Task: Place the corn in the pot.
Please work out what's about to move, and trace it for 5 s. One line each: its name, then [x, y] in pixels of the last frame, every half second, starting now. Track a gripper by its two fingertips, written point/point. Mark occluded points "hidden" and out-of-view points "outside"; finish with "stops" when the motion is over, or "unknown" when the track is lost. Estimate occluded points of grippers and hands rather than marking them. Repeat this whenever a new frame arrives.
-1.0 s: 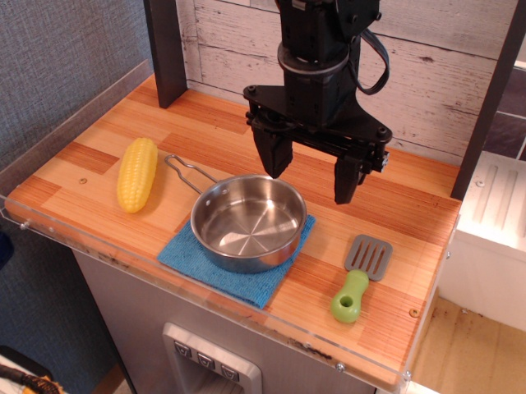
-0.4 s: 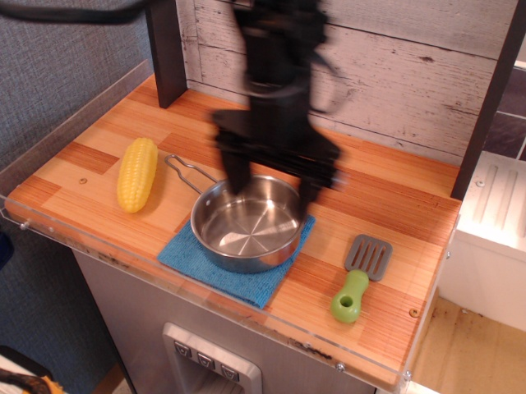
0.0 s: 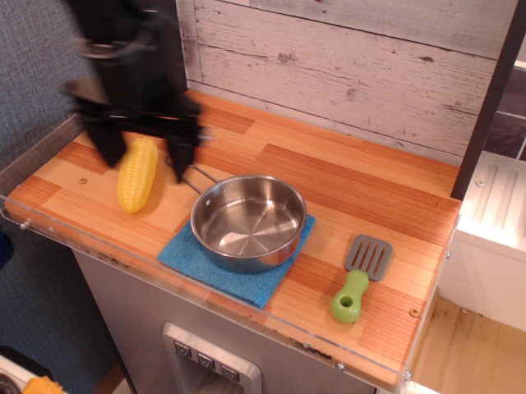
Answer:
yellow corn cob: [137, 175] [137, 175] [137, 175] [137, 175] [137, 175] [133, 172] [120, 159] [136, 155] [245, 194] [257, 196] [245, 205]
black robot gripper: [113, 166]/[180, 181] [71, 183]/[133, 196] [62, 185]/[121, 197] [68, 187]/[127, 197] [81, 189]/[139, 199] [91, 200]/[145, 209] [85, 191]/[133, 198] [104, 192]/[153, 197] [207, 227]/[255, 236] [220, 224]/[267, 235] [196, 204]/[256, 215]

